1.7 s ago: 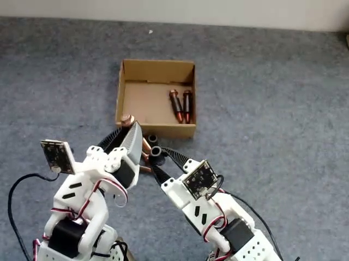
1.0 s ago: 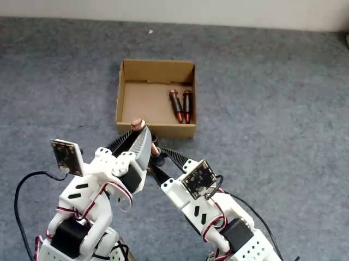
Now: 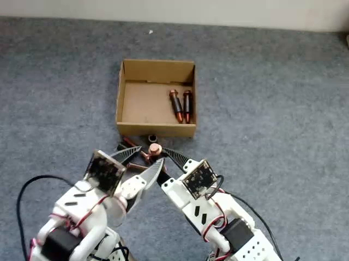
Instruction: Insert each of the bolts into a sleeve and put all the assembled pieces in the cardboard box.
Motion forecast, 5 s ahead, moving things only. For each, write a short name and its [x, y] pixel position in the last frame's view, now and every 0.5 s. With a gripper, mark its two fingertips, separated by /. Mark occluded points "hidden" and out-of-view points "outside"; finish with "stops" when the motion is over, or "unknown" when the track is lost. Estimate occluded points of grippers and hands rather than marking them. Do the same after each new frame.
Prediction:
copper bolt: [158, 158] [179, 152] [176, 134] [168, 112] [146, 105] [129, 105] [129, 105] [129, 105] [128, 104] stops
black sleeve: [157, 156] [178, 151] [177, 132] [169, 109] [147, 101] [129, 102] [129, 102] [129, 102] hidden [127, 99] hidden
copper bolt: [138, 150] [138, 150] [138, 150] [138, 150] [138, 150] [138, 150] [136, 151] [136, 151] [135, 151] hidden [147, 140]
left gripper: [141, 147]/[164, 159] [93, 145]/[118, 145] [84, 149]/[108, 147] [85, 155]/[108, 152] stops
right gripper: [151, 159]/[162, 148] [171, 150]/[184, 145] [170, 130]/[187, 125] [165, 108]/[185, 101] [157, 124]/[177, 116] [148, 149]/[166, 141] [145, 149]/[163, 138] [145, 152]/[160, 137] [145, 151]/[156, 135] [149, 150]/[158, 137] [158, 150]/[166, 140]

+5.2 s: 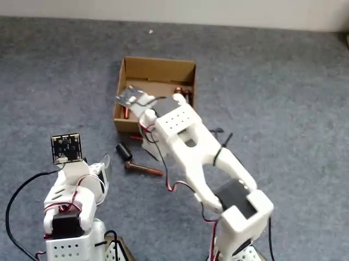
copper bolt: [143, 169] [143, 169] [143, 169] [143, 169] [143, 169] [143, 169] [143, 169] [143, 169] [142, 169] [138, 161] [131, 146]
left gripper: [85, 158]/[108, 154] [85, 158]/[108, 154] [85, 158]/[108, 154] [85, 158]/[108, 154] [87, 153]/[110, 150] [102, 156]/[122, 158] [120, 161]/[137, 169] [127, 162]/[140, 168] [131, 163]/[140, 163] [128, 154]/[136, 152] [122, 139]/[131, 137]
right gripper: [162, 151]/[170, 141] [183, 171]/[191, 162] [183, 175]/[191, 165] [185, 168]/[193, 159] [195, 156]/[207, 151] [206, 151]/[218, 149] [217, 148]/[229, 148] [219, 149]/[231, 149] [219, 150]/[232, 151] [210, 151]/[223, 150] [194, 151]/[208, 149]

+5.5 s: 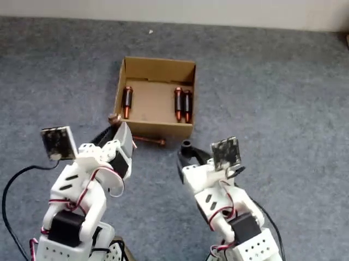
copper bolt: [124, 132] [146, 135] [154, 140] [161, 152] [175, 155] [177, 137] [165, 108] [159, 99] [160, 106] stops
black sleeve: [187, 149] [164, 156] [161, 160] [163, 160] [175, 155] [176, 137] [165, 106] [159, 96] [160, 104] stops
left gripper: [115, 125]/[125, 122] [139, 126]/[149, 125] [146, 132]/[157, 131] [151, 142]/[165, 144] [120, 148]/[131, 149] [98, 152]/[104, 152] [98, 156]/[104, 157] [85, 155]/[91, 156] [59, 152]/[66, 151] [55, 149]/[63, 149] [56, 149]/[63, 148]
right gripper: [179, 152]/[193, 147] [157, 161]/[169, 152] [154, 166]/[165, 154] [156, 164]/[168, 153] [167, 157]/[181, 149] [169, 138]/[183, 133] [157, 107]/[171, 103] [152, 101]/[168, 97] [137, 126]/[156, 117] [125, 146]/[141, 134] [122, 153]/[135, 141]

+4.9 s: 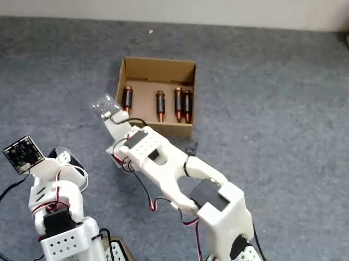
copper bolt: [160, 106] [160, 106] [160, 106] [160, 106] [160, 106] [160, 106] [160, 106] [163, 101] [164, 98] hidden [164, 98]
black sleeve: [160, 104] [160, 104] hidden [160, 104] [160, 104] [160, 104] [160, 104] [163, 99] hidden hidden [164, 96]
cardboard box: [155, 96] [155, 96] [155, 96] [155, 96] [155, 96] [155, 96] [155, 96] [158, 92] [160, 89] stops
copper bolt with black sleeve: [178, 104] [178, 104] [178, 104] [178, 104] [178, 104] [178, 104] [178, 104] [180, 98] [182, 95] stops
copper bolt with black sleeve: [188, 106] [188, 106] [188, 106] [188, 106] [188, 106] [188, 106] [188, 106] [189, 100] [190, 96] stops
left gripper: [56, 148]/[63, 148] [56, 149]/[64, 148] [56, 149]/[64, 148] [66, 149]/[74, 148] [99, 150]/[111, 154] [129, 143]/[136, 156] [148, 133]/[148, 148] [151, 130]/[150, 145] [152, 136]/[151, 143] [149, 120]/[150, 127] [140, 104]/[145, 110]
right gripper: [122, 154]/[136, 141] [122, 151]/[131, 142] [148, 138]/[158, 131] [208, 140]/[221, 138] [231, 150]/[244, 152] [233, 152]/[246, 155] [236, 151]/[249, 155] [237, 151]/[249, 156] [237, 151]/[249, 156] [236, 151]/[249, 155] [206, 141]/[219, 141]

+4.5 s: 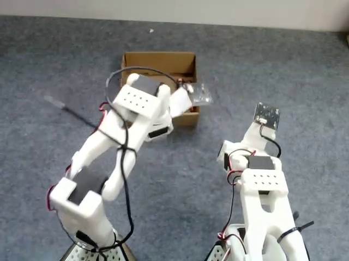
copper bolt: hidden hidden [135, 106] [145, 106] [146, 104] [154, 113] [157, 117] [156, 118] [155, 119] [155, 119] [150, 117]
black sleeve: hidden [211, 140] [183, 136] [158, 139] [157, 137] hidden [154, 134] stops
left gripper: [149, 119]/[149, 126] [139, 103]/[145, 109] [140, 101]/[152, 105] [148, 96]/[165, 99] [149, 91]/[165, 92] [154, 97]/[172, 100] [158, 101]/[176, 106] [157, 103]/[175, 108] [156, 104]/[174, 108] [155, 104]/[173, 108] [150, 101]/[169, 105]
right gripper: [236, 151]/[249, 154] [203, 140]/[217, 140] [176, 140]/[189, 134] [151, 146]/[163, 131] stops

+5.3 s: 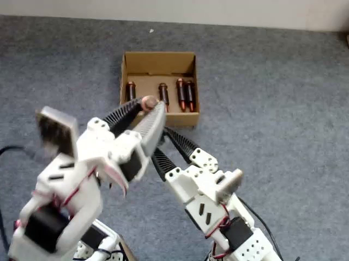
copper bolt: [146, 114] [150, 114] [148, 112] [148, 113] [151, 118] [154, 121] [156, 129] [171, 134] [170, 121] [154, 101] [149, 96]
black sleeve: [159, 136] [160, 137] [159, 137] [158, 136] [157, 136] [156, 136] hidden [180, 134] [170, 121] [154, 100] hidden
left gripper: [143, 98]/[163, 102] [148, 100]/[166, 102] [145, 96]/[163, 99] [144, 96]/[163, 99] [148, 102]/[167, 105] [149, 108]/[173, 112] [139, 110]/[174, 121] [109, 116]/[127, 120] [91, 127]/[97, 126] [88, 141]/[95, 141] [87, 146]/[94, 146]
right gripper: [152, 146]/[165, 128] [153, 146]/[166, 128] [152, 146]/[165, 128] [151, 146]/[164, 129] [150, 146]/[163, 129] [150, 146]/[163, 130] [152, 146]/[166, 129] [165, 139]/[178, 129] [163, 122]/[176, 117] [147, 101]/[160, 96] [141, 88]/[158, 85]

